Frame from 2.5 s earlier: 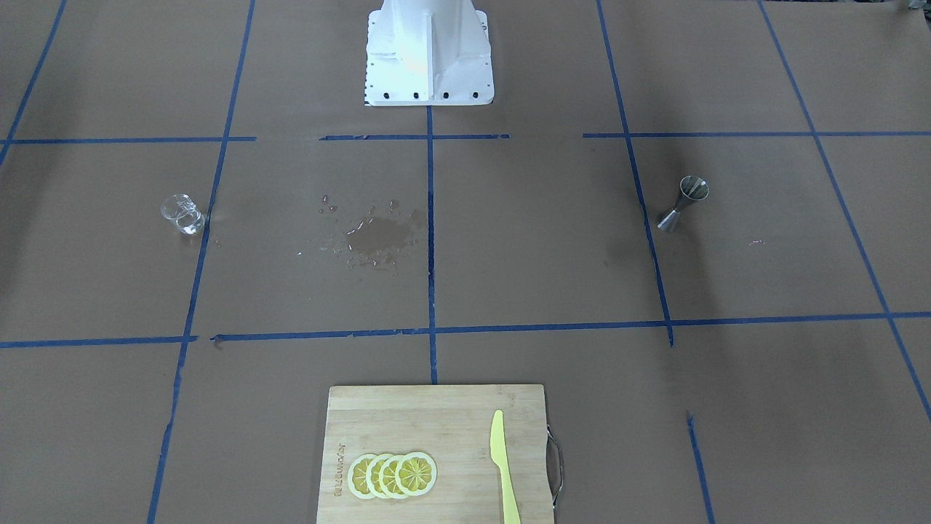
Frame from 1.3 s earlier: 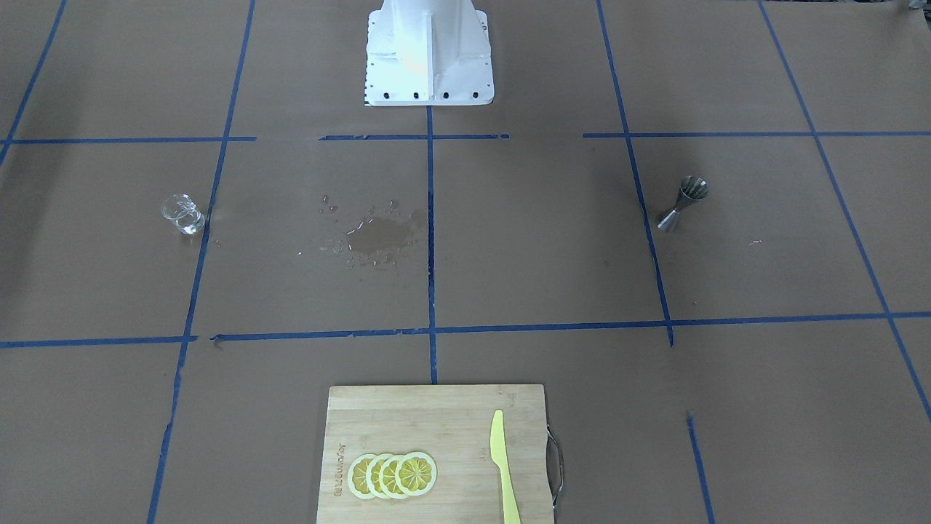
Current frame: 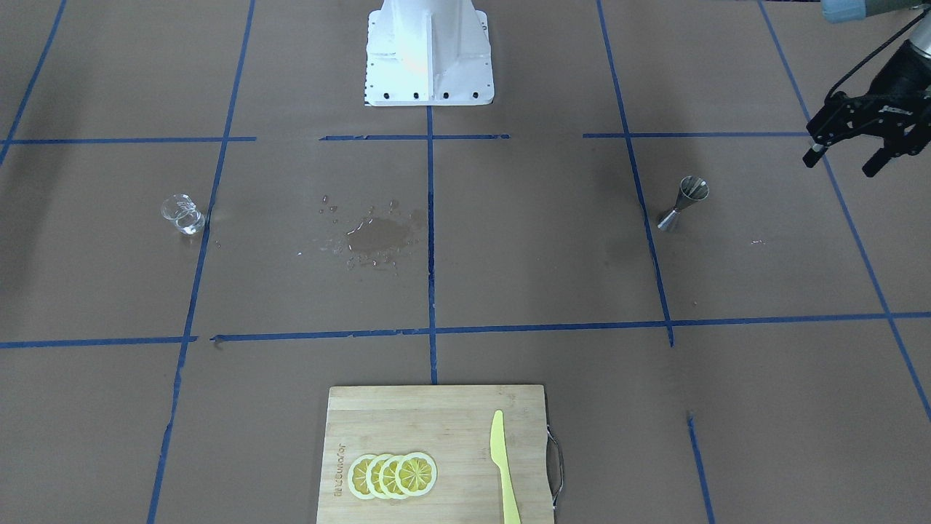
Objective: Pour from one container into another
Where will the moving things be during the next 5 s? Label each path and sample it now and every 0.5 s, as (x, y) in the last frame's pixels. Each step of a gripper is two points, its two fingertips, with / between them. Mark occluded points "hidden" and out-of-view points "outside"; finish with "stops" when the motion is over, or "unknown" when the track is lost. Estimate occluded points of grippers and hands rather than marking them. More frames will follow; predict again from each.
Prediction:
robot's left gripper: (850, 169)/(796, 160) (779, 143)/(733, 133) (710, 138)/(669, 135) (710, 145)/(670, 152) (703, 155)/(662, 165) (699, 175)/(656, 187) (686, 189)/(643, 201) (689, 195)/(649, 208) (696, 200)/(659, 212) (698, 205)/(664, 217) (693, 210)/(665, 220)
robot's right gripper: outside outside (41, 149)/outside (99, 136)/(51, 135) (127, 137)/(79, 134) (129, 137)/(81, 134) (130, 136)/(81, 134) (133, 135)/(85, 132) stops

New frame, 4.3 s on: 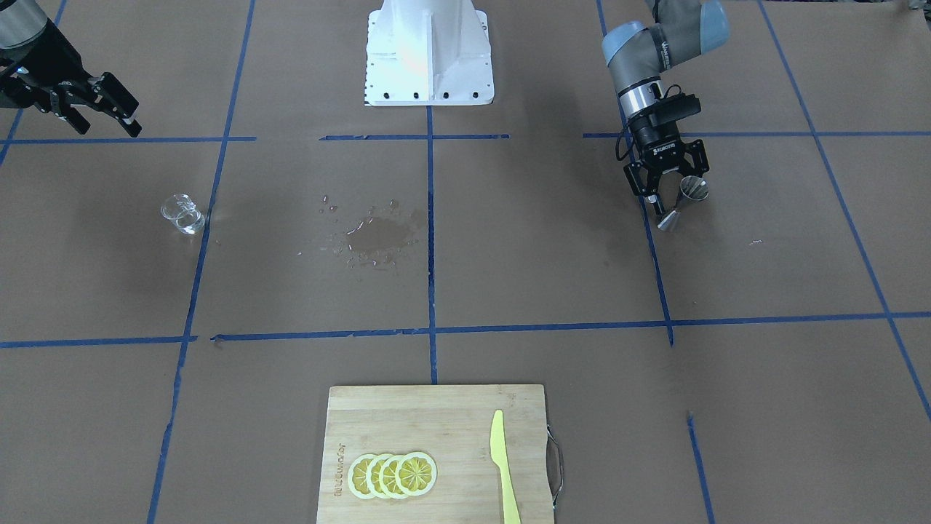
steel jigger: (684, 202) (684, 202) (684, 202) (685, 202) (685, 202) (679, 197) (674, 191) (639, 184) (602, 177) (574, 172) (557, 170)
robot's left gripper: (699, 204)/(663, 216) (694, 209)/(664, 219) (696, 211)/(668, 221) (696, 214)/(672, 223) (691, 219)/(681, 223) (691, 219)/(681, 223) (677, 212)/(666, 216) (658, 204)/(647, 206) (608, 202)/(596, 203) (576, 196)/(563, 195) (547, 196)/(535, 192)
robot's right gripper: (138, 132)/(90, 130) (137, 133)/(89, 131) (137, 132)/(89, 130) (137, 131)/(88, 129) (137, 129)/(88, 127) (139, 128)/(90, 127) (162, 141)/(110, 139) (186, 148)/(132, 149) (191, 150)/(136, 151) (195, 158)/(143, 158) (190, 168)/(138, 167)

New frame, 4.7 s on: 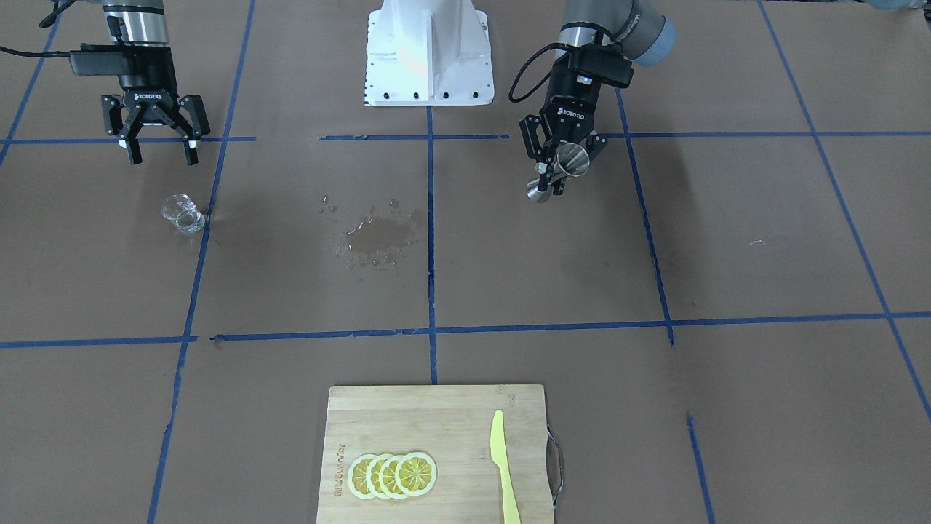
robot's right gripper: (192, 164)/(140, 164) (192, 173)/(139, 173) (198, 184)/(145, 183) (209, 195)/(156, 194) (214, 202)/(162, 200) (210, 209)/(158, 207) (206, 215)/(153, 212) (210, 218)/(158, 215) (217, 224)/(166, 221) (210, 228)/(161, 224) (199, 233)/(168, 231)

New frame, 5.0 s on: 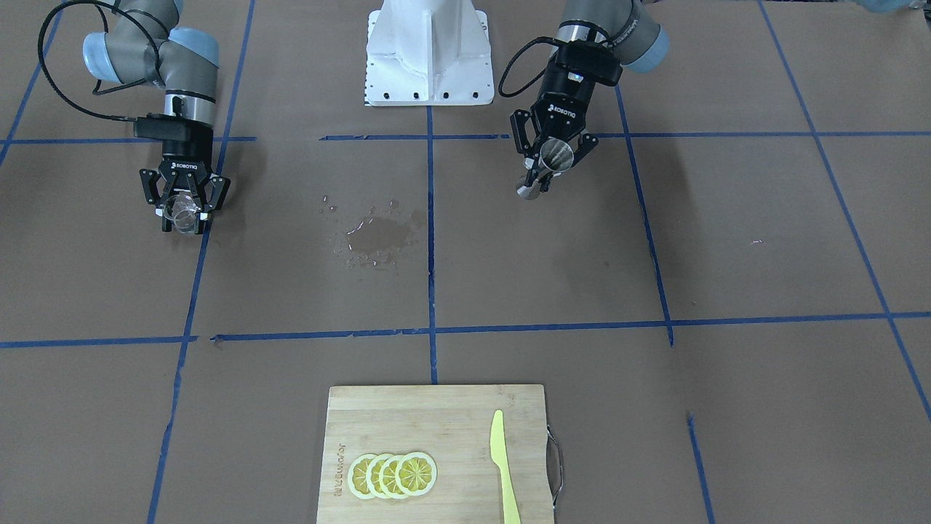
clear glass measuring cup: (186, 214) (202, 201) (217, 188) (233, 176) (264, 170) (290, 164) (314, 157) (328, 155) (321, 160) stops
steel jigger: (547, 166) (538, 162) (528, 158) (519, 155) (479, 148) (454, 155) (433, 165) (412, 172) (397, 175) (388, 182) (379, 186)
robot's left gripper: (541, 192)/(528, 188) (539, 189)/(526, 185) (537, 188)/(525, 183) (519, 181)/(507, 176) (478, 172)/(468, 166) (441, 178)/(430, 172) (429, 186)/(419, 180) (411, 195)/(401, 189) (396, 197)/(386, 190) (387, 208)/(377, 202) (378, 211)/(367, 205)
robot's right gripper: (199, 234)/(168, 231) (199, 228)/(171, 227) (214, 210)/(182, 212) (250, 197)/(216, 200) (292, 190)/(259, 195) (320, 184)/(287, 188) (346, 177)/(317, 179) (345, 179)/(317, 180) (338, 186)/(310, 186) stops

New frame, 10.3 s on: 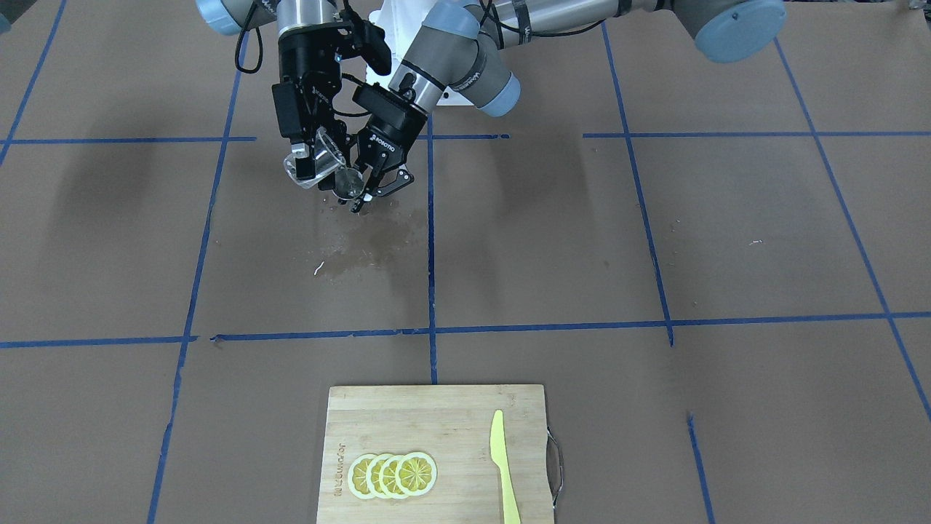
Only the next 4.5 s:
clear glass measuring cup: (314, 160) (311, 160) (308, 159) (306, 158) (309, 155) (310, 151) (302, 147) (282, 144) (268, 157) (254, 170)
steel jigger: (349, 186) (349, 186) (349, 186) (349, 186) (349, 186) (349, 186) (350, 186) (353, 185) (390, 190) (428, 194)
robot's left gripper: (350, 211)/(340, 204) (350, 211)/(340, 205) (350, 211)/(340, 204) (351, 212)/(340, 205) (351, 212)/(341, 205) (350, 211)/(340, 204) (351, 210)/(341, 204) (352, 209)/(341, 202) (372, 204)/(361, 197) (419, 214)/(407, 208)
robot's right gripper: (327, 184)/(310, 174) (324, 182)/(307, 172) (319, 183)/(304, 170) (317, 182)/(303, 170) (322, 178)/(307, 164) (325, 176)/(305, 162) (324, 171)/(296, 159) (300, 173)/(265, 160) (287, 175)/(244, 167) (281, 191)/(239, 192)

